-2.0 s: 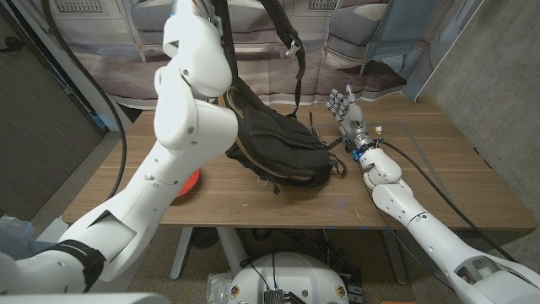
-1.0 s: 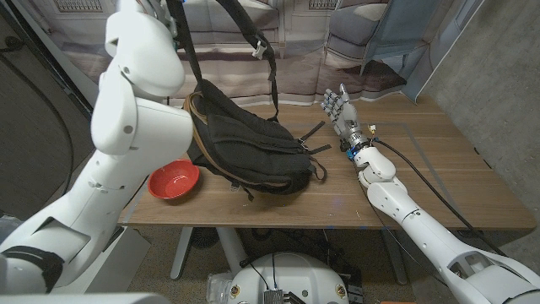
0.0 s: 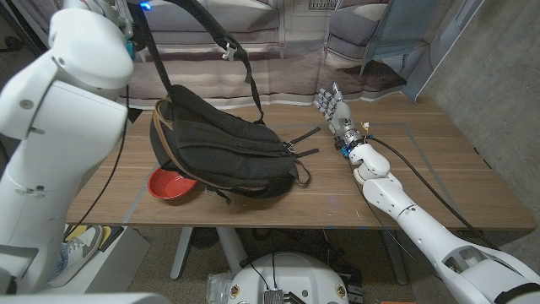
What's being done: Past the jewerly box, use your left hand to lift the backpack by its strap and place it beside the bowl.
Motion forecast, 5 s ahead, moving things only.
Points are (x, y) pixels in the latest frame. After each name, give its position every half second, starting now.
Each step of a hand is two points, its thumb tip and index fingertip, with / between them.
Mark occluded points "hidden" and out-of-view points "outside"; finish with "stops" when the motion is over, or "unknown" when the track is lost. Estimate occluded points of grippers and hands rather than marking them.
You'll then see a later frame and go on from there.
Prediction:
black backpack: (219, 149) (210, 149) (201, 151) (193, 153) (190, 157) (190, 162) (190, 167) (191, 172) (191, 176) stops
left robot hand: outside outside outside outside (97, 14)/(91, 1) (94, 27)/(88, 4) (93, 44)/(90, 19) (91, 63)/(94, 36) (98, 80)/(103, 55) (104, 92)/(112, 70) (109, 100)/(121, 80)
right robot hand: (334, 82)/(321, 89) (332, 82)/(318, 89) (329, 81)/(317, 88) (328, 80)/(315, 86) (326, 79)/(313, 87) (324, 81)/(312, 88) (320, 83)/(309, 90) (316, 85)/(305, 92) (313, 87)/(303, 94) (309, 87)/(299, 95) (306, 88)/(298, 95)

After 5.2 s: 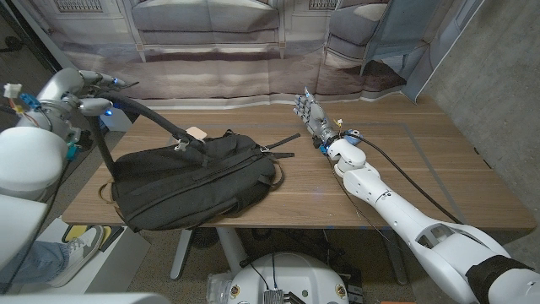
left robot hand: (111, 104)/(125, 84) (120, 109)/(135, 91) (129, 116)/(145, 99) (140, 124)/(157, 109) (147, 129)/(163, 115) (153, 135)/(169, 122) (157, 141)/(173, 129) (160, 144)/(175, 132) (167, 141)/(173, 131) (171, 136)/(168, 129) (175, 133)/(167, 128)

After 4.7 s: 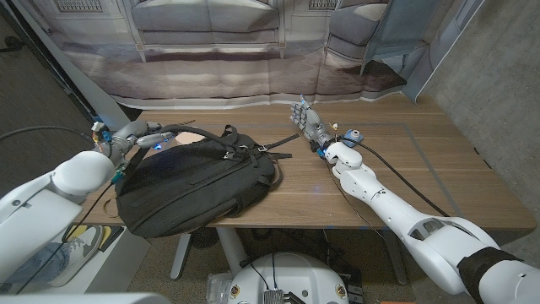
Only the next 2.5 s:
left robot hand: (172, 134)/(166, 128) (177, 132)/(167, 128) (183, 130)/(168, 127) (186, 127)/(169, 125) (187, 123)/(170, 120) (187, 120)/(170, 115)

